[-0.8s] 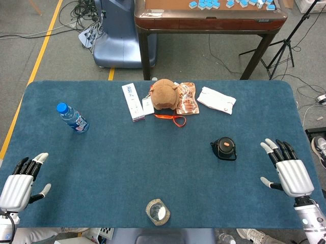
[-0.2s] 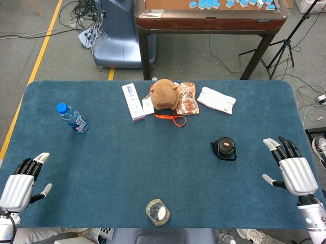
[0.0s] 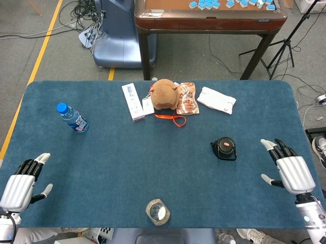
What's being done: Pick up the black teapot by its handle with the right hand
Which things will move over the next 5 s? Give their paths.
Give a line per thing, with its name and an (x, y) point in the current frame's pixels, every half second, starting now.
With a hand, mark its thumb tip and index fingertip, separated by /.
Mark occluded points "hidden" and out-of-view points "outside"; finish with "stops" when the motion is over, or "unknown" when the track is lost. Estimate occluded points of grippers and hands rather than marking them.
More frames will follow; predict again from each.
left robot hand: (51, 185)/(49, 154) (53, 186)/(51, 156) (52, 188)/(50, 157) (52, 188)/(50, 158) (52, 189)/(50, 158) (52, 188)/(51, 158) (53, 189)/(51, 159) stops
right robot hand: (262, 175)/(262, 140) (256, 175)/(252, 141) (246, 172)/(238, 144) (240, 169)/(235, 149) (238, 168)/(235, 152) (234, 166)/(231, 151) (229, 168)/(226, 153) (225, 170)/(222, 155) (224, 174)/(221, 158) (226, 177)/(223, 161) (227, 177)/(225, 163)

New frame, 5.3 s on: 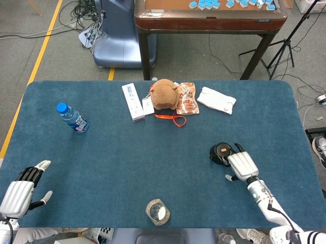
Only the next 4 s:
black teapot: (222, 154) (222, 155) (224, 157) (225, 158) (226, 157) (228, 157) stops
right robot hand: (226, 176)/(225, 163) (225, 172)/(223, 159) (224, 167)/(224, 156) (216, 161)/(225, 152) (214, 154)/(225, 151) (218, 146)/(226, 149) (221, 143)/(225, 147) (223, 142)/(225, 145) (220, 142)/(223, 146)

